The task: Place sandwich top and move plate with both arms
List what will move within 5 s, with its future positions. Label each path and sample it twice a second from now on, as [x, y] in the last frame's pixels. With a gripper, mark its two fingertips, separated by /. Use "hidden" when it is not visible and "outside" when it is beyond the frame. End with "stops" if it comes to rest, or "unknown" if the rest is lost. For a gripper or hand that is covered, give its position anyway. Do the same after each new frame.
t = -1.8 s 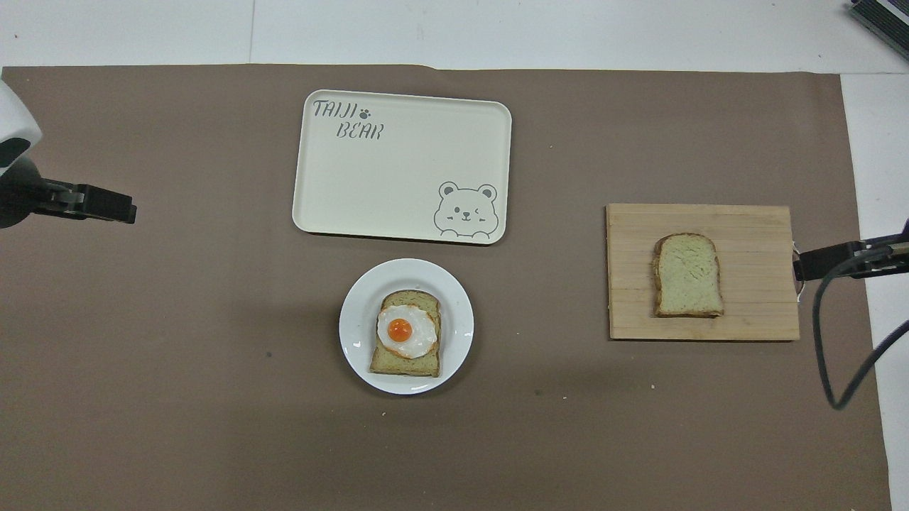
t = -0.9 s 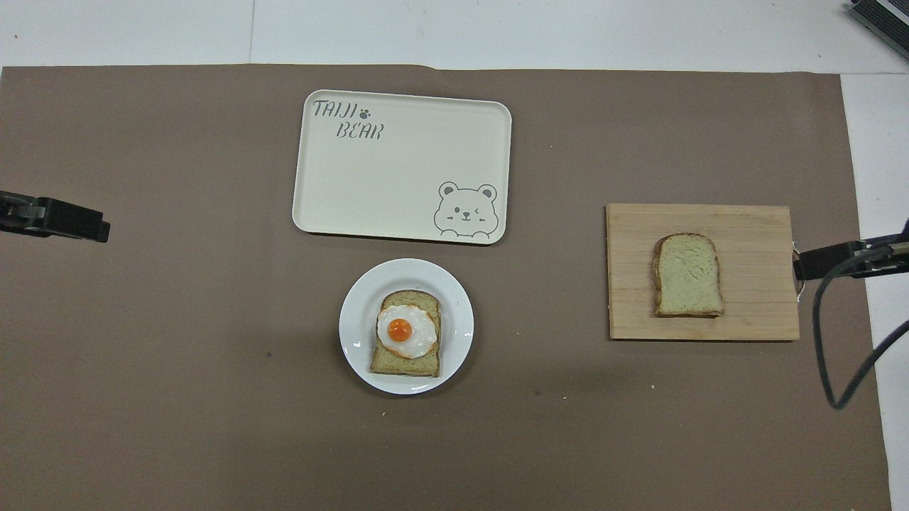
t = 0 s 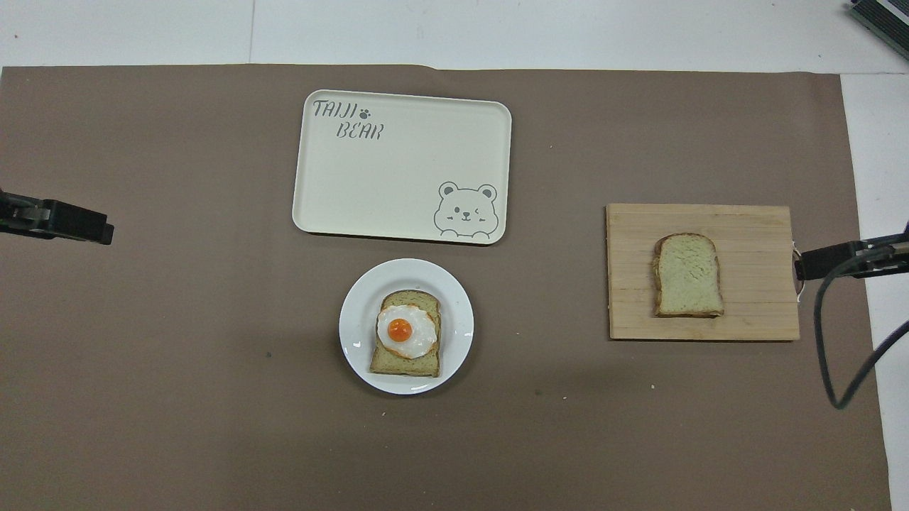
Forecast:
plain bread slice: [687, 275] [687, 275] [687, 275] [687, 275] [687, 275] [687, 275] [687, 275] [687, 274] [674, 265] [633, 263] [550, 280]
robot's right gripper: [882, 262]/[803, 270] [883, 264]/[804, 271] [864, 244]/[793, 252] [786, 224]/[729, 230] [750, 237]/[700, 238] [736, 256]/[692, 257] [714, 257]/[695, 257] [708, 256]/[705, 256] [705, 246]/[703, 246] [661, 242]/[659, 242] [577, 259]/[575, 259]

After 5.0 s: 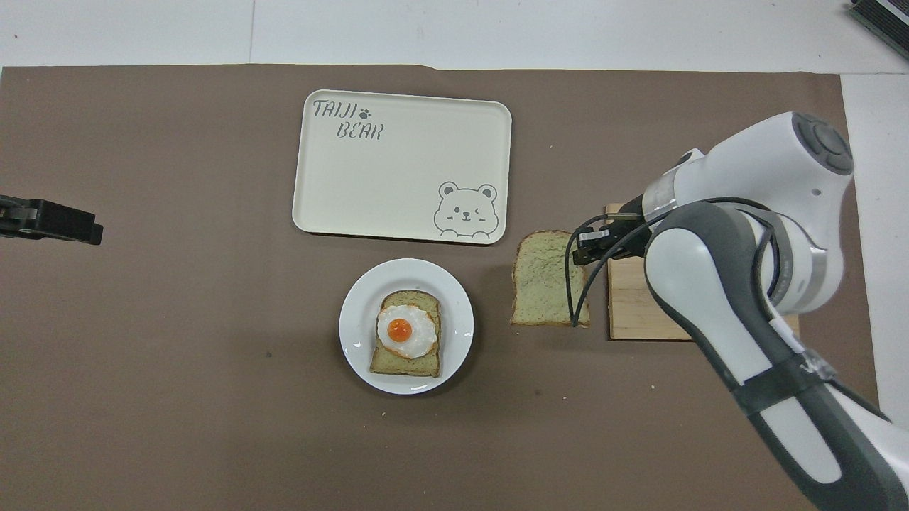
plain bread slice: [550, 280] [476, 304] [427, 329] [399, 339] [400, 329] [393, 331] stops
robot's left gripper: [93, 231]/[11, 225] [93, 231]/[11, 225] [93, 231]/[11, 225] [93, 231]/[11, 225] [93, 231]/[11, 225] [93, 231]/[11, 225] [93, 231]/[11, 225] [94, 230]/[11, 224] [167, 241]/[91, 227] [264, 259]/[208, 250] [317, 294]/[269, 283]
robot's right gripper: [577, 259]/[575, 259] [503, 280]/[500, 280] [429, 309]/[426, 309] [424, 322]/[422, 323] [429, 305]/[426, 305] [426, 314]/[423, 314] [460, 294]/[420, 299] [549, 239]/[497, 249] [632, 219]/[575, 227] [691, 194]/[628, 200] [744, 197]/[672, 201]

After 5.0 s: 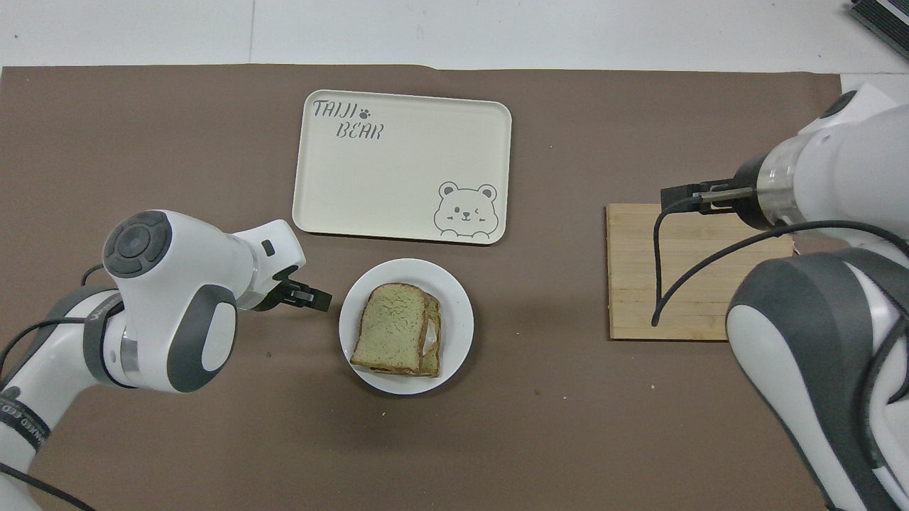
plain bread slice: [391, 328] [391, 328] [391, 328] [399, 330] [404, 332] [404, 331] [400, 326] [396, 298] [401, 231] [407, 189] [411, 175]
white round plate: [406, 326] [406, 326] [407, 327] [413, 328] [419, 330] [417, 330] [410, 325] [408, 297] [416, 231] [421, 190] [423, 177]
bread slice with fried egg: [406, 334] [406, 334] [407, 334] [413, 336] [417, 338] [416, 337] [410, 333] [408, 306] [416, 241] [421, 200] [423, 186]
robot's left gripper: [317, 294]/[269, 283] [336, 310]/[307, 300] [353, 322]/[328, 315] [361, 329]/[342, 323] [369, 327]/[359, 324] [369, 331]/[364, 330] [358, 322]/[355, 322] [351, 304]/[349, 304] [356, 236]/[353, 237] [366, 188]/[364, 189] [370, 177]/[368, 178]
robot's right gripper: [744, 197]/[672, 201] [772, 203]/[696, 205] [845, 218]/[764, 212] outside/[833, 216] outside/[851, 238] [900, 248]/[819, 248] [899, 251]/[818, 251] outside/[835, 263] stops

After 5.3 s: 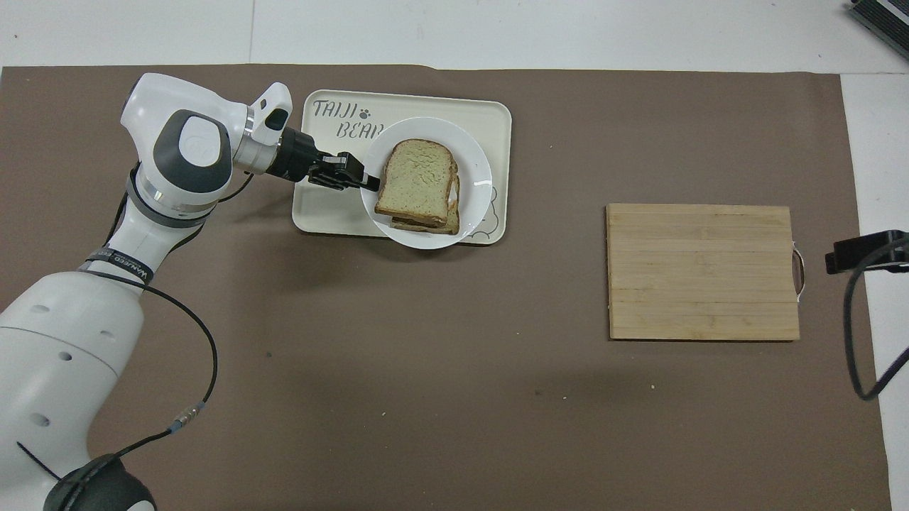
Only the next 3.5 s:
plain bread slice: [416, 182] [403, 172] stops
robot's left gripper: [376, 182]/[373, 183] [364, 174]/[360, 175] [330, 162]/[303, 168] [271, 129]/[226, 125] [174, 132]/[108, 125] [117, 193]/[35, 191] [113, 234]/[30, 234] [112, 238]/[29, 238]

